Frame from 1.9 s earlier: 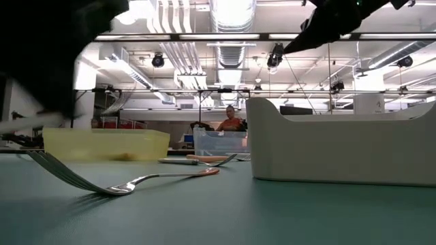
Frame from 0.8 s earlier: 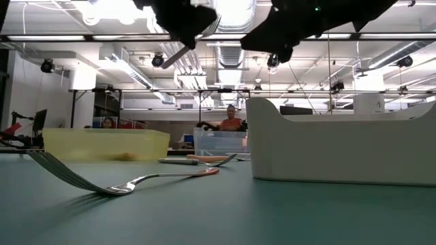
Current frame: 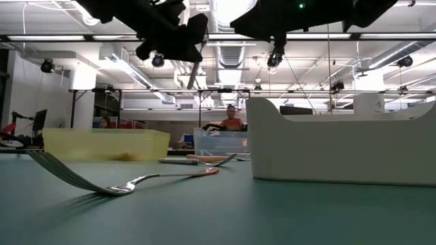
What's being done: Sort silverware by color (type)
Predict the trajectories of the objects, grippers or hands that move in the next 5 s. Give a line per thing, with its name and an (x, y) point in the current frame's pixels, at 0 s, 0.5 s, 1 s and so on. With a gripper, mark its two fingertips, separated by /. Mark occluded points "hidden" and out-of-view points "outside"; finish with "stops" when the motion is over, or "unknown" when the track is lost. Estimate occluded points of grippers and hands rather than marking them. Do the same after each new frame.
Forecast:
fork with light grey handle: (198, 61) (221, 63) (228, 63) (232, 60) (240, 52) (266, 49) (257, 56) (252, 58) stops
robot's left gripper: (197, 59)/(199, 59) (222, 59)/(224, 59) (231, 59)/(233, 58) (230, 58)/(233, 57) (232, 59)/(241, 56) (242, 34)/(245, 25) (248, 38)/(252, 27) (255, 39)/(256, 36) (255, 36)/(255, 35) (255, 34)/(255, 34) (254, 38)/(254, 38)
robot's right gripper: (230, 28)/(234, 32) (228, 24)/(234, 29) (230, 30)/(234, 32) (234, 32)/(234, 32) (241, 29)/(241, 29) (250, 29)/(250, 29) (240, 29)/(240, 29) (238, 31)/(238, 31) (237, 28)/(237, 29) (236, 24)/(235, 28) (235, 19)/(233, 26)

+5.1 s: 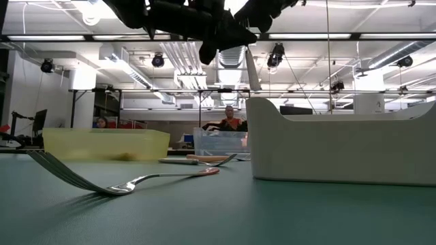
fork with light grey handle: (249, 57) (241, 60) (235, 54) (236, 48) (238, 47) (238, 48) (234, 67) (228, 99) (226, 122) (225, 126) (224, 127)
robot's left gripper: (254, 38)/(254, 38) (243, 50)/(244, 50) (232, 33)/(232, 33) (230, 28)/(230, 28) (230, 28)/(230, 28) (223, 28)/(228, 24) (197, 17)/(206, 10) (180, 15)/(188, 7) (174, 12)/(182, 4) stops
robot's right gripper: (235, 19)/(233, 26) (244, 5)/(245, 11) (247, 40)/(250, 42) (230, 46)/(235, 46) (231, 50)/(232, 50) (235, 48)/(236, 48) (227, 72)/(227, 72) (224, 104)/(224, 104) (228, 125)/(228, 125) (226, 126)/(226, 126) (226, 130)/(226, 130)

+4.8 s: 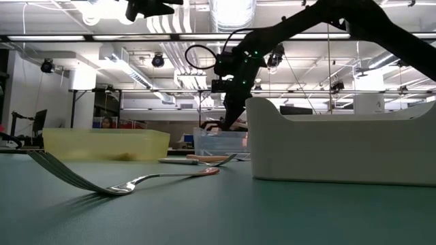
fork with light grey handle: (225, 125) (222, 131) (222, 141) (221, 152) (221, 156) stops
fork with white handle: hidden hidden hidden hidden hidden hidden hidden hidden (1, 156) (49, 157) (105, 159)
robot's left gripper: (174, 12)/(182, 4) (174, 11)/(181, 3) (174, 11)/(181, 3) (173, 19)/(181, 12) (152, 62)/(161, 50) (91, 90)/(106, 74) outside outside outside outside (155, 80)/(155, 80)
robot's right gripper: (226, 128)/(226, 128) (229, 135)/(228, 135) (226, 135)/(226, 135) (227, 119)/(227, 119) (237, 58)/(237, 60) (252, 36)/(252, 38) (254, 37)/(253, 39) (251, 29)/(250, 32) (251, 25)/(250, 27) (253, 38)/(252, 41) (232, 54)/(233, 56)

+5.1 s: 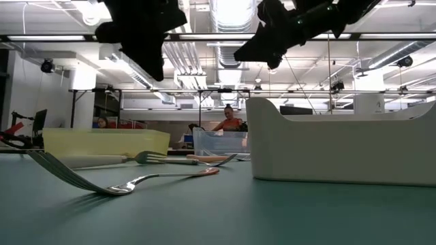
fork with white handle: (109, 161) (109, 161) (109, 161) (109, 161) (109, 161) (131, 137) (184, 78) (224, 54) (235, 80) (233, 89) (231, 98)
robot's left gripper: (158, 78)/(159, 78) (147, 116)/(147, 116) (132, 147)/(132, 146) (125, 152)/(127, 155) (123, 166)/(125, 166) (129, 150)/(130, 150) (215, 63)/(216, 62) (230, 52)/(231, 51) (228, 76)/(228, 75) (227, 86)/(228, 85) (229, 97)/(231, 96)
robot's right gripper: (234, 57)/(234, 59) (237, 63)/(238, 65) (237, 63)/(238, 65) (237, 63)/(238, 65) (237, 63)/(238, 65) (237, 64)/(238, 65) (259, 39)/(259, 41) (268, 17)/(267, 20) stops

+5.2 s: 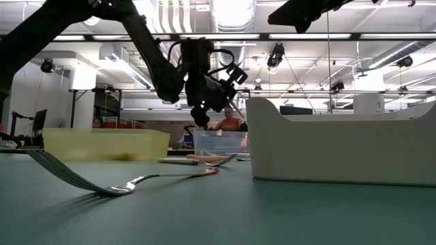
fork with white handle: (230, 102) (230, 102) (230, 104) (231, 112) (232, 118) (231, 135) (230, 154) stops
robot's left gripper: (230, 98)/(231, 97) (229, 99)/(230, 98) (228, 100)/(229, 99) (227, 102)/(231, 97) (227, 103)/(231, 97) (227, 103)/(231, 97) (249, 65)/(252, 58) (226, 63)/(231, 60) (190, 85)/(194, 82) (139, 99)/(142, 96) (120, 99)/(125, 99)
robot's right gripper: (268, 19)/(267, 22) (268, 19)/(267, 22) (269, 21)/(268, 23) (269, 21)/(268, 23) (269, 21)/(268, 23) (269, 22)/(269, 24) (272, 29)/(272, 31) (283, 45)/(283, 48) (295, 61)/(296, 64) (327, 89)/(328, 92) (326, 35)/(323, 38)

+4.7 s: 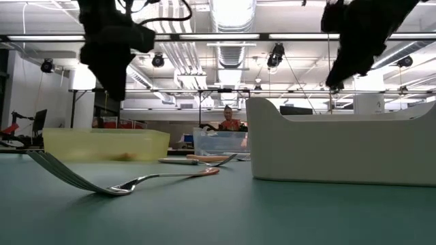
robot's left gripper: (117, 100)/(121, 99) (126, 96)/(133, 96) (127, 96)/(136, 95) (127, 95)/(135, 95) (128, 94)/(136, 94) (167, 80)/(174, 78) (169, 70)/(172, 64) (156, 87)/(157, 85) (184, 84)/(182, 86) (187, 81)/(186, 82) (186, 79)/(186, 82)
robot's right gripper: (328, 85)/(328, 87) (327, 10)/(323, 13) outside outside (357, 19)/(352, 22) (334, 50)/(332, 53) (350, 75)/(351, 78) (331, 80)/(333, 81) (324, 87)/(327, 88) (322, 114)/(324, 115) (319, 137)/(322, 137)

